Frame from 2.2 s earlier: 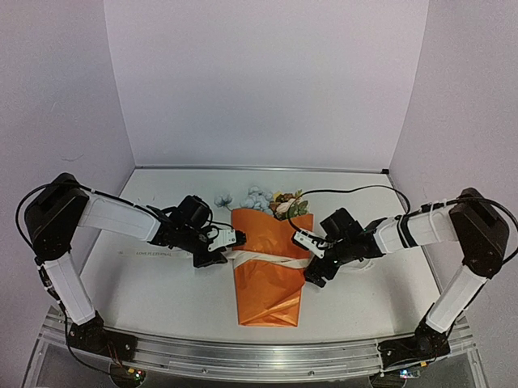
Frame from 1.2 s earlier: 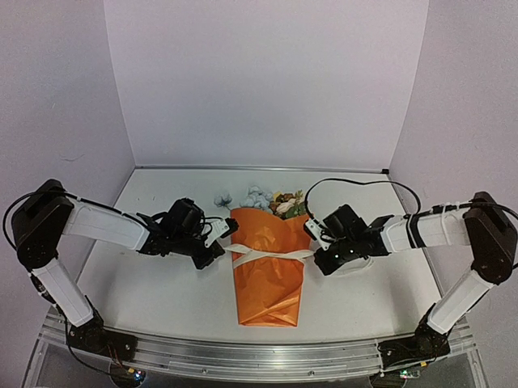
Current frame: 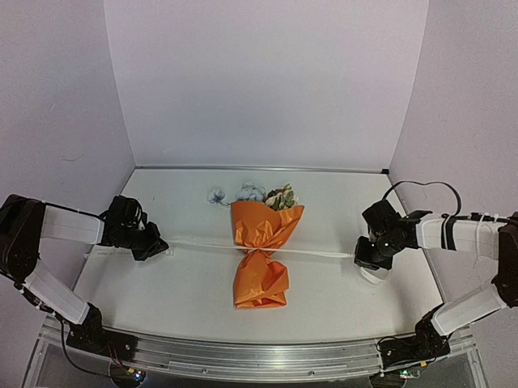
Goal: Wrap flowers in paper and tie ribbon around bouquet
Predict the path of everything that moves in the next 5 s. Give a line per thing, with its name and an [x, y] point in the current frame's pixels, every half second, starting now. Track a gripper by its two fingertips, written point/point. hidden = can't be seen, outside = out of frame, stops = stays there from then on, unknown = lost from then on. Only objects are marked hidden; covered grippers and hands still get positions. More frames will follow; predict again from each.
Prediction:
bouquet in orange paper: [262, 240] [261, 241] [259, 242] [265, 246] [268, 250] [271, 254] stops
cream printed ribbon: [261, 249] [260, 251] [259, 253] [258, 257] [259, 262] [262, 265] [264, 268] [265, 268] [268, 267] [271, 267] [274, 267]
left gripper: [168, 247]/[167, 244] [166, 246]/[165, 242] [163, 250]/[162, 247] [169, 244]/[167, 241] [180, 239]/[179, 235] [194, 234]/[193, 230] [205, 229]/[204, 225] [207, 222]/[206, 218] [208, 215]/[207, 211] [209, 212]/[208, 209] [213, 214]/[212, 211]
right gripper: [355, 259]/[356, 262] [358, 258]/[359, 263] [361, 259]/[362, 264] [367, 268]/[370, 273] [364, 273]/[376, 276] [358, 277]/[380, 277] [345, 275]/[375, 273] [300, 262]/[327, 263] [239, 264]/[256, 272] [230, 252]/[245, 264] [226, 243]/[240, 258]

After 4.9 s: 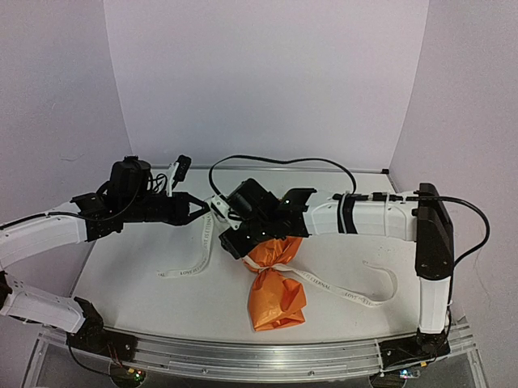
cream printed ribbon: [274, 267] [278, 268] [282, 268] [285, 269] stops
left gripper: [210, 210]/[209, 207] [224, 229]/[224, 225] [239, 248]/[238, 244] [252, 264]/[251, 260] [262, 271]/[261, 267] [271, 277]/[269, 273] [270, 275]/[269, 271] [270, 272]/[269, 269] [270, 264]/[272, 261] [272, 262]/[274, 259] [265, 261]/[267, 257]
right gripper: [222, 242]/[236, 258] [244, 247]/[254, 259] [266, 252]/[272, 260] [285, 257]/[288, 262] [293, 266]/[296, 270] [301, 273]/[304, 277] [300, 272]/[307, 279] [300, 272]/[306, 277] [313, 276]/[316, 282] [315, 285]/[318, 291] [305, 288]/[308, 294]

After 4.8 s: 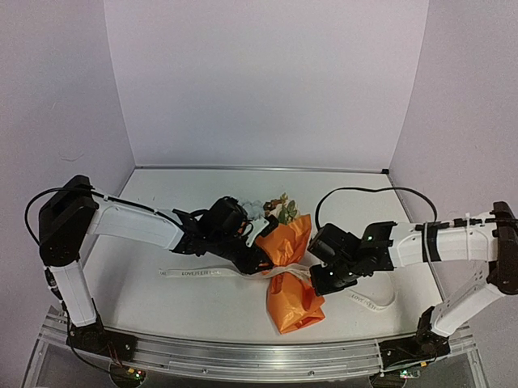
bouquet in orange paper: [283, 259] [272, 255] [269, 254] [271, 256] stops
cream printed ribbon: [291, 272] [280, 270] [278, 270] [281, 271] [282, 272] [282, 272] [281, 272] [277, 271] [270, 270] [263, 268] [264, 267]
left gripper: [272, 268]/[274, 264] [257, 253]/[259, 249] [257, 254]/[258, 251] [265, 267]/[266, 263] [269, 270]/[269, 266] [270, 272]/[271, 268] [270, 272]/[271, 268] [271, 266]/[271, 259] [273, 255]/[272, 242] [275, 244]/[273, 225] [276, 231]/[274, 216]
right gripper: [313, 288]/[316, 294] [295, 288]/[298, 293] [291, 289]/[295, 293] [296, 289]/[304, 295] [327, 297]/[339, 301] [364, 307]/[381, 308] [361, 299]/[371, 301] [345, 284]/[350, 287] [317, 263]/[321, 266] [289, 242]/[291, 246] [296, 253]/[299, 257]

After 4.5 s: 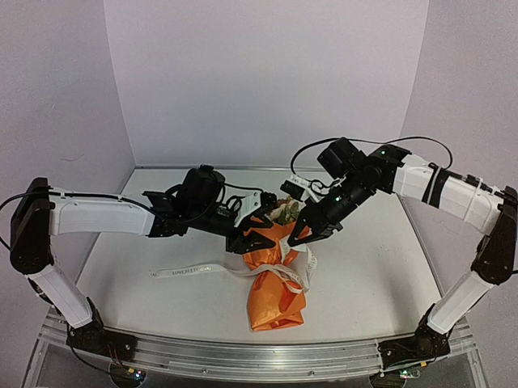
cream printed ribbon: [263, 268] [264, 267] [266, 265] [266, 264] [262, 264] [257, 264] [252, 264] [249, 273] [251, 277] [258, 276] [260, 275]
left gripper: [275, 244]/[273, 225] [276, 230]/[274, 216] [277, 216]/[276, 207] [276, 205]/[276, 200] [266, 209]/[266, 204] [257, 213]/[256, 208] [249, 220]/[248, 215] [257, 269]/[258, 265] [287, 288]/[290, 284] [327, 276]/[329, 272] [329, 275]/[327, 266]
right gripper: [289, 242]/[291, 246] [296, 254]/[300, 258] [304, 266]/[308, 269] [310, 276]/[314, 280] [307, 279]/[312, 283] [305, 281]/[310, 286] [303, 282]/[307, 287] [288, 263]/[292, 265] [281, 251]/[285, 253] stops

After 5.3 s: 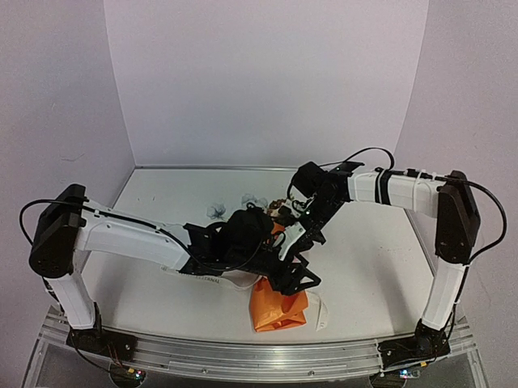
left gripper: [320, 282]/[308, 264] [297, 279]/[286, 263] [276, 275]/[266, 262] [272, 267]/[267, 258] [267, 259]/[267, 254] [265, 250]/[265, 246] [263, 244]/[264, 240] stops
right gripper: [281, 254]/[285, 255] [278, 256]/[282, 258] [276, 259]/[281, 261] [282, 258]/[292, 260] [287, 257]/[304, 260] [284, 263]/[303, 269] [279, 271]/[296, 278] [277, 273]/[288, 279] [276, 275]/[282, 279] [282, 272]/[286, 276] [284, 270]/[287, 274]

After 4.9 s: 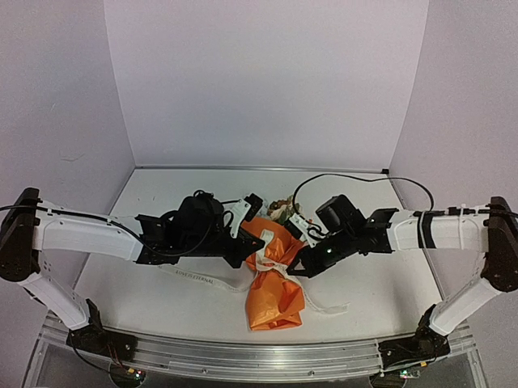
cream printed ribbon: [262, 272] [260, 273] [257, 275] [257, 276] [259, 279] [260, 279] [260, 280] [259, 281] [257, 281] stops
left gripper: [264, 246]/[265, 242] [265, 246]/[266, 242] [266, 247]/[267, 243] [253, 251]/[254, 247] [241, 263]/[242, 259] [240, 265]/[241, 261] [234, 282]/[235, 278] [249, 292]/[250, 288] [259, 275]/[259, 271] [258, 266]/[258, 262] [263, 274]/[261, 270]
right gripper: [287, 270]/[290, 274] [277, 270]/[281, 274] [268, 269]/[272, 273] [291, 272]/[294, 275] [305, 292]/[308, 295] [320, 299]/[325, 302] [323, 302]/[328, 305] [324, 303]/[329, 306] [321, 301]/[325, 304] [316, 300]/[320, 303] [310, 299]/[314, 302]

